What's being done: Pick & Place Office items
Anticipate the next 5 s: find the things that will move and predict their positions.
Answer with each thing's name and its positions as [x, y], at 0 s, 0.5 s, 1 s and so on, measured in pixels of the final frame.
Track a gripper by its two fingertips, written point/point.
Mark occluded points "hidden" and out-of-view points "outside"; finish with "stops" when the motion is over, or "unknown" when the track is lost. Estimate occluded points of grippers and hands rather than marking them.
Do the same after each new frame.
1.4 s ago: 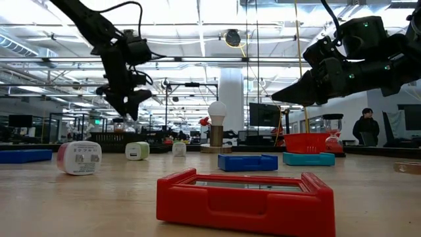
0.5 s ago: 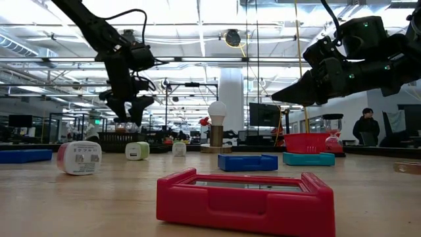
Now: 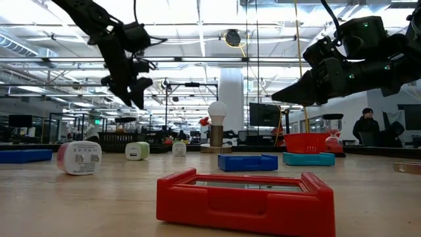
robot's left gripper: [132, 105]/[142, 109] [119, 120]/[120, 121] [111, 131]/[111, 131] [101, 131]/[101, 131] [103, 127]/[103, 127] [126, 93]/[126, 93] [142, 89]/[142, 89] [153, 86]/[153, 86] [158, 92]/[157, 92] stops
robot's right gripper: [272, 96]/[272, 96] [273, 96]/[273, 96] [273, 95]/[273, 95] [273, 95]/[273, 95] [273, 95]/[273, 95] [273, 95]/[273, 95] [263, 99]/[263, 99] [272, 101]/[273, 102] [272, 94]/[271, 97] [274, 94]/[274, 97] [305, 106]/[305, 107]

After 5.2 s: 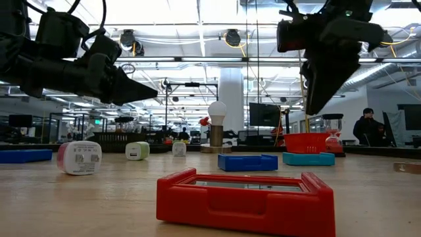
teal plastic case: [309, 159] [306, 157] [304, 156] [308, 156] [334, 158] [331, 150] [316, 111] [307, 87] hidden hidden hidden
robot's right gripper: [314, 112]/[311, 114] [313, 135]/[306, 135] [321, 167]/[311, 163] [312, 153]/[316, 153] [336, 163]/[345, 160] [340, 164]/[344, 161] [309, 88]/[317, 91] [303, 109]/[311, 109] [304, 134]/[313, 133] [302, 139]/[311, 138] [300, 138]/[310, 137]

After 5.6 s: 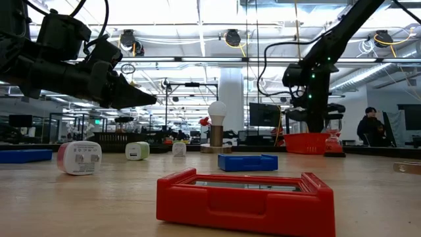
white and purple charger: [179, 149] [179, 149] [179, 149] [179, 149] [179, 149] [178, 149] [178, 149] hidden [201, 117] [213, 110] [226, 103]
robot's left gripper: [156, 100]/[156, 100] [156, 100]/[156, 100] [156, 100]/[156, 100] [162, 107]/[162, 107] [180, 129]/[187, 129] [175, 142]/[198, 144] [172, 148]/[186, 150] [169, 141]/[177, 145] [199, 115]/[205, 121] [221, 106]/[226, 114] [224, 102]/[230, 111]
robot's right gripper: [315, 136]/[315, 136] [303, 121]/[303, 121] [275, 88]/[275, 88] [277, 72]/[277, 72] [282, 72]/[282, 72] [281, 65]/[281, 65] [281, 65]/[281, 65] [282, 69]/[282, 69] [279, 86]/[279, 86] [257, 97]/[257, 104] [233, 92]/[235, 113]

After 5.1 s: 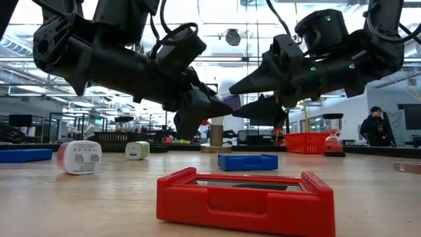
white and purple charger: [228, 102] [229, 103] [231, 110] [279, 103] [338, 91] hidden hidden hidden hidden hidden hidden
robot's left gripper: [224, 100]/[230, 108] [224, 99]/[230, 108] [217, 96]/[227, 110] [195, 99]/[202, 108] [190, 103]/[192, 103] [189, 105]/[192, 105] [189, 105]/[191, 106] [189, 105]/[192, 106] [189, 105]/[191, 106] [189, 105]/[191, 106] [189, 109]/[191, 109]
robot's right gripper: [231, 92]/[233, 113] [219, 93]/[220, 109] [221, 103]/[222, 114] [246, 100]/[248, 107] [318, 91]/[323, 95] outside outside outside outside outside outside

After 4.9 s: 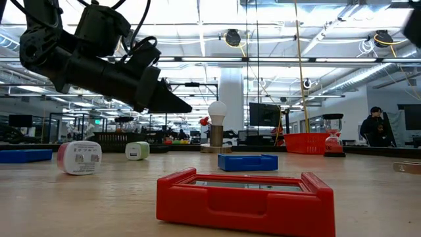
robot's left gripper: [189, 109]/[191, 109] [189, 109]/[191, 109] [189, 110]/[191, 110] [188, 111]/[191, 110] [188, 102]/[190, 102] [167, 80]/[167, 79] [169, 90]/[170, 89] [175, 93]/[182, 89] [203, 121]/[212, 122] [189, 110]/[190, 109] [174, 112]/[175, 112]
robot's right gripper: outside outside outside [324, 80]/[324, 80] [278, 55]/[278, 55] [275, 42]/[275, 42] [275, 42]/[275, 42] [275, 42]/[275, 42] [275, 42]/[275, 42] [275, 25]/[275, 25] [263, 74]/[263, 75]

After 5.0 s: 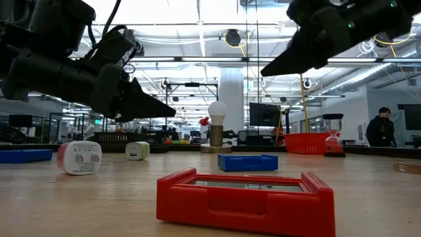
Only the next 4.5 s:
blue plastic case: [247, 163] [247, 163] [247, 163] [287, 160] [337, 156] [346, 156] [345, 156] [341, 151] [324, 123] [305, 93]
robot's left gripper: [174, 112]/[175, 112] [175, 112]/[175, 112] [175, 115]/[176, 115] [174, 118]/[175, 118] [175, 119]/[175, 119] [176, 120]/[177, 119] [176, 120]/[177, 120] [180, 120]/[181, 119] [179, 121]/[180, 120] [178, 124]/[179, 123]
robot's right gripper: [263, 74]/[263, 75] [268, 127]/[263, 132] [267, 171]/[255, 168] [279, 150]/[282, 147] [349, 157]/[362, 158] [336, 135]/[349, 140] [336, 147]/[346, 147] [341, 159]/[347, 156] [300, 100]/[306, 102] [307, 115]/[314, 115]

